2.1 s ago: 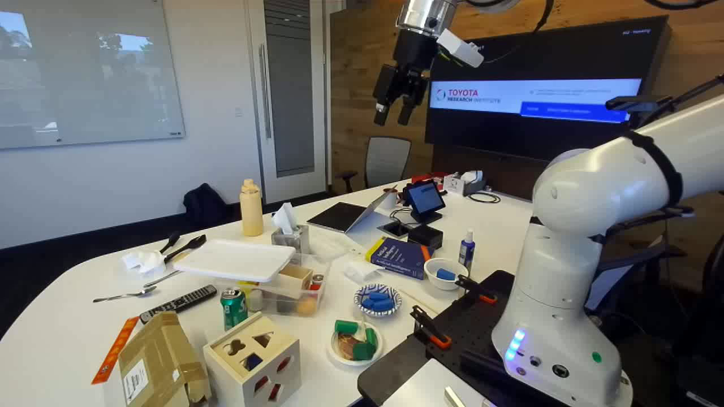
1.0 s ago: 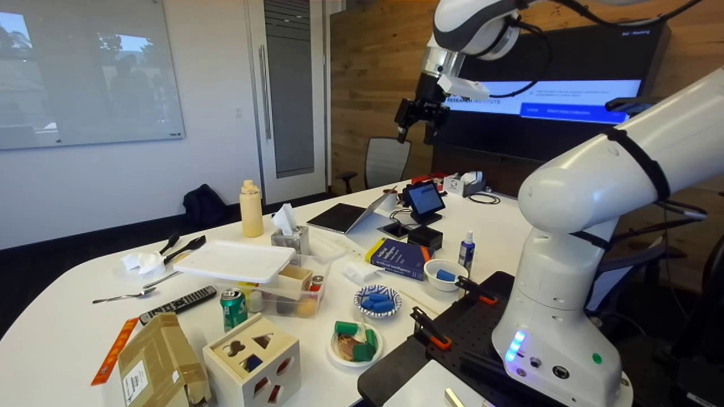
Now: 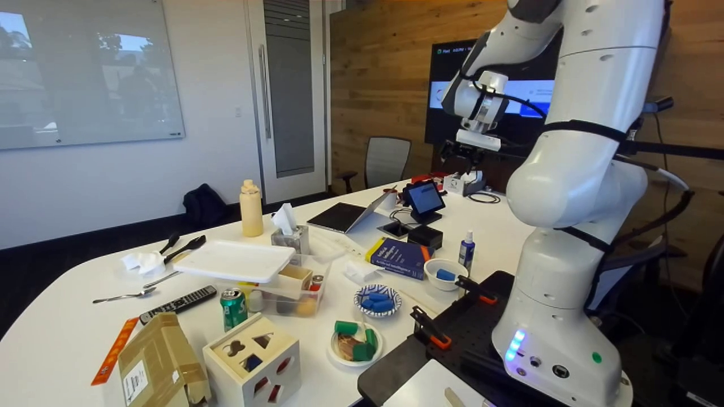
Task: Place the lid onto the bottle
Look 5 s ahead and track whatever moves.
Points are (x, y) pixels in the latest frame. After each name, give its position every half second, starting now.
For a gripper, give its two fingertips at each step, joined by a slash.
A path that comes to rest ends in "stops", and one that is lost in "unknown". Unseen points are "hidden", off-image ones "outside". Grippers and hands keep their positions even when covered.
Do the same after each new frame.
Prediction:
clear plastic lid: (478, 256) (478, 256) (478, 256) (478, 256) (478, 256) (478, 254) (480, 251) (472, 232) (472, 224) (478, 224) (478, 223)
gripper: (467, 173)/(445, 168) (481, 210)/(459, 206) (491, 241)/(470, 238) (487, 250)/(466, 245) (487, 256)/(466, 252) (480, 255)/(471, 253) (486, 254)/(480, 253) (477, 231)/(471, 230) (469, 213)/(463, 213) (481, 218)/(475, 217) (483, 223)/(476, 222)

